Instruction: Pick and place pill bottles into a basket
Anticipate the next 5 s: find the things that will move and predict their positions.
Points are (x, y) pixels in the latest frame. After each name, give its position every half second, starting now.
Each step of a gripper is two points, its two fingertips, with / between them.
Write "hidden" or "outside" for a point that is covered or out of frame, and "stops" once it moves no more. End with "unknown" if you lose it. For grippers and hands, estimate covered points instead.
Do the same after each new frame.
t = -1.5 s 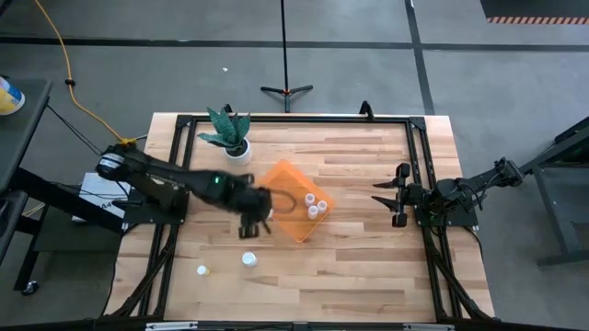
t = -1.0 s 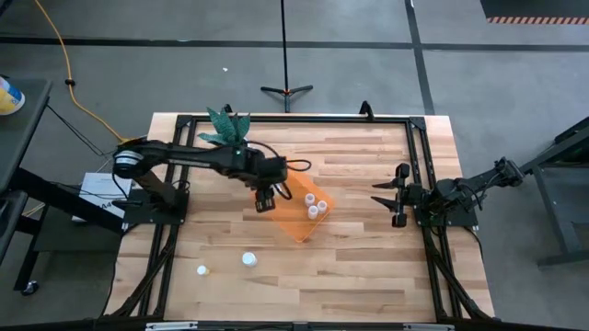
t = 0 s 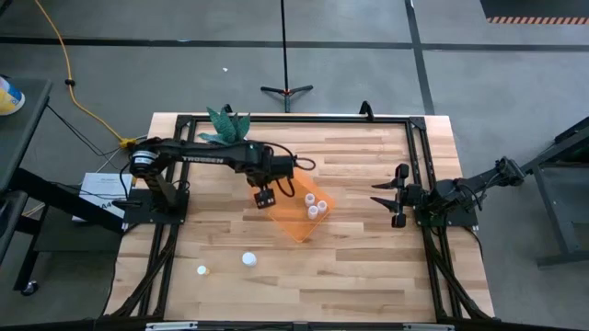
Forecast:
white pill bottle: (249, 259) (249, 259) (249, 259) (249, 259) (249, 259) hidden hidden hidden hidden hidden (283, 206)
robot's left gripper: (259, 174)/(264, 194) (246, 201)/(260, 218) (234, 237)/(248, 255) (247, 242)/(256, 262) (245, 242)/(252, 263) (243, 242)/(250, 264) (245, 245)/(248, 260) (248, 245)/(249, 258) (276, 214)/(276, 227) (280, 192)/(281, 205) (282, 195)/(283, 208)

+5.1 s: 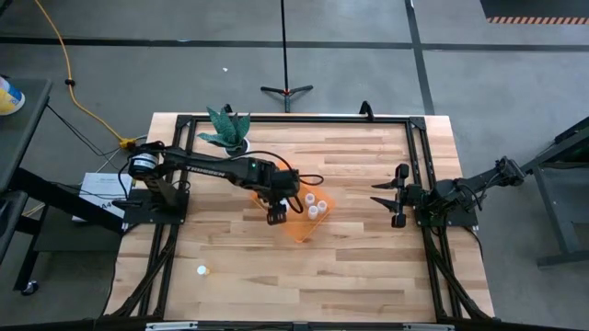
robot's left gripper: (282, 194)/(283, 210) (263, 199)/(269, 216) (219, 243)/(230, 258) (200, 256)/(211, 271) (200, 261)/(211, 276) (200, 264)/(210, 278) (196, 263)/(206, 276) (198, 265)/(205, 275) (207, 271)/(213, 279) (266, 240)/(269, 248) (292, 191)/(294, 199)

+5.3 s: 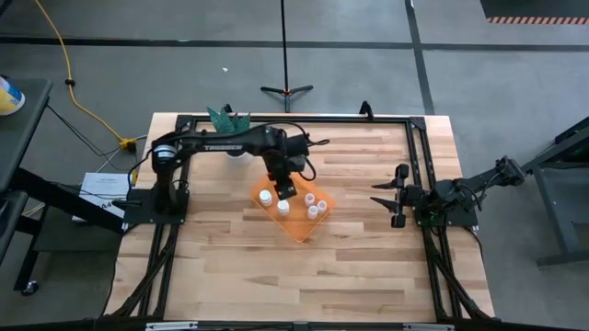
robot's left gripper: (284, 185)/(287, 193) (269, 177)/(272, 185) (258, 176)/(262, 184) (250, 184)/(255, 191) (253, 189)/(258, 197) (253, 193)/(258, 200) (254, 193)/(259, 203) (258, 183)/(264, 197) (303, 208)/(301, 217) (265, 207)/(265, 209) (238, 189)/(238, 191)

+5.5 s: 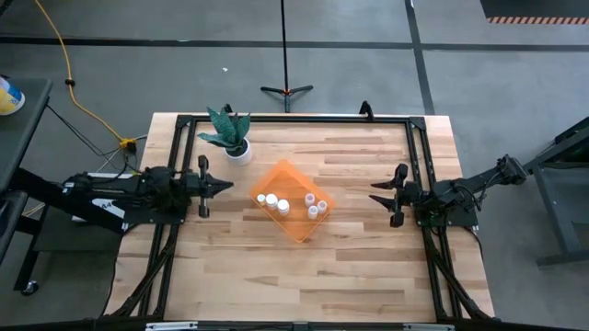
robot's left gripper: (233, 182)/(233, 183) (233, 187)/(233, 188) (233, 188)/(233, 190) (233, 187)/(233, 189) (233, 190)/(233, 193) stops
robot's right gripper: (369, 195)/(370, 186) (369, 196)/(370, 187) (371, 193)/(371, 191) (368, 180)/(369, 180) (368, 183)/(368, 183) (368, 177)/(368, 177) stops

